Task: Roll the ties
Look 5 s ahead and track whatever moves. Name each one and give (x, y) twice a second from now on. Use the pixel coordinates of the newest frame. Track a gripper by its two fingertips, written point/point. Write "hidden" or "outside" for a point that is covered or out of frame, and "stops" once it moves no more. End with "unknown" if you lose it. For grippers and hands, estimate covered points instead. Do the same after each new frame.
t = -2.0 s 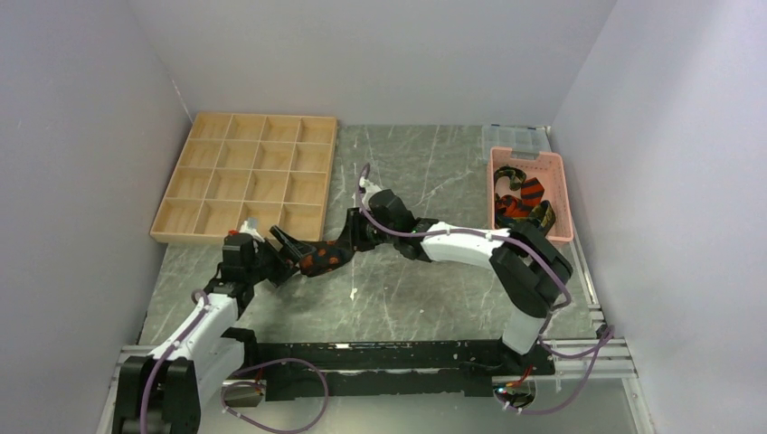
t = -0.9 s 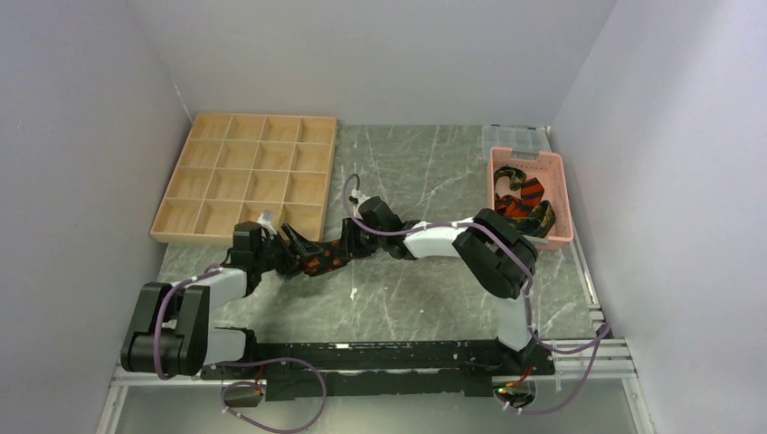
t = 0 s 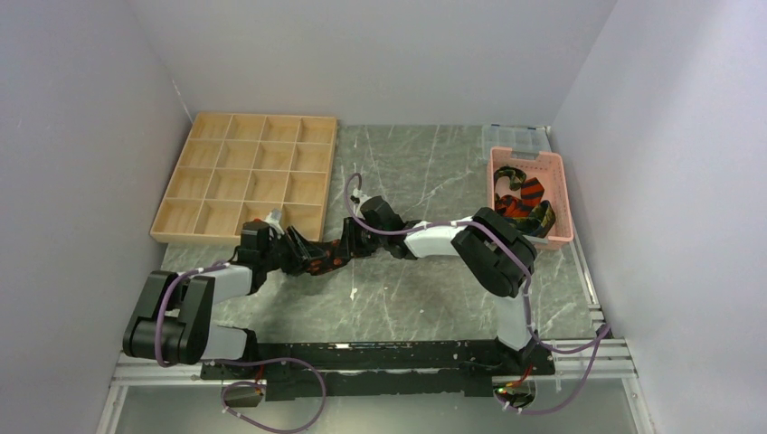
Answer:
dark tie with orange floral pattern: (321, 257) (324, 257) (320, 246) (311, 222) (306, 215) (300, 218) stops
robot's left gripper: (318, 261)/(326, 254) (320, 259)/(324, 256) (317, 247)/(321, 243) (308, 213)/(313, 211) (300, 208)/(305, 206) (290, 217)/(295, 215) (289, 227)/(296, 226) (302, 226)/(309, 226) (283, 227)/(310, 227) (269, 219)/(298, 218) (274, 229)/(291, 226)
robot's right gripper: (336, 255)/(342, 255) (336, 255)/(342, 255) (336, 243)/(352, 240) (360, 236)/(376, 234) (371, 250)/(387, 248) (375, 250)/(391, 248) (378, 251)/(393, 249) stops

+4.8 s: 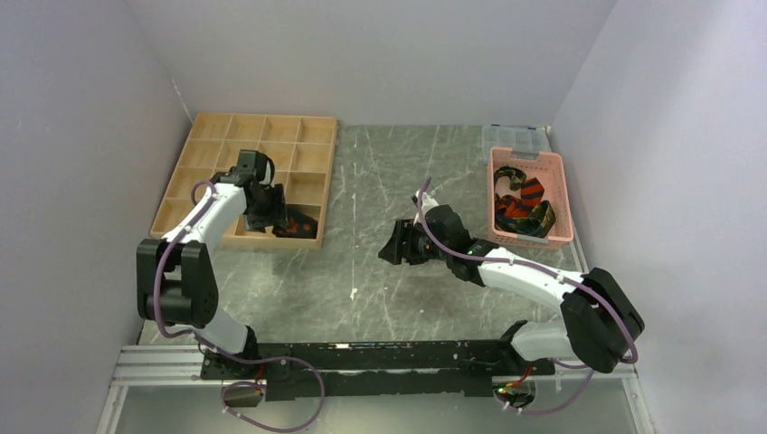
robot's left gripper: (266, 230)/(286, 227) (285, 228)/(299, 224) (280, 227)/(303, 221) (262, 211)/(293, 204) (242, 220)/(274, 209) (249, 227)/(279, 214) (250, 223)/(281, 212) (235, 216)/(266, 200) (246, 221)/(277, 216) (242, 215)/(273, 212) (242, 208)/(272, 205)
robot's right gripper: (380, 254)/(396, 252) (380, 255)/(396, 254) (380, 254)/(396, 253) (387, 250)/(405, 247) (411, 225)/(440, 223) (431, 231)/(463, 230) (457, 211)/(488, 218) (445, 195)/(481, 197) (487, 182)/(524, 191) (492, 217)/(525, 225) (497, 208)/(530, 218)

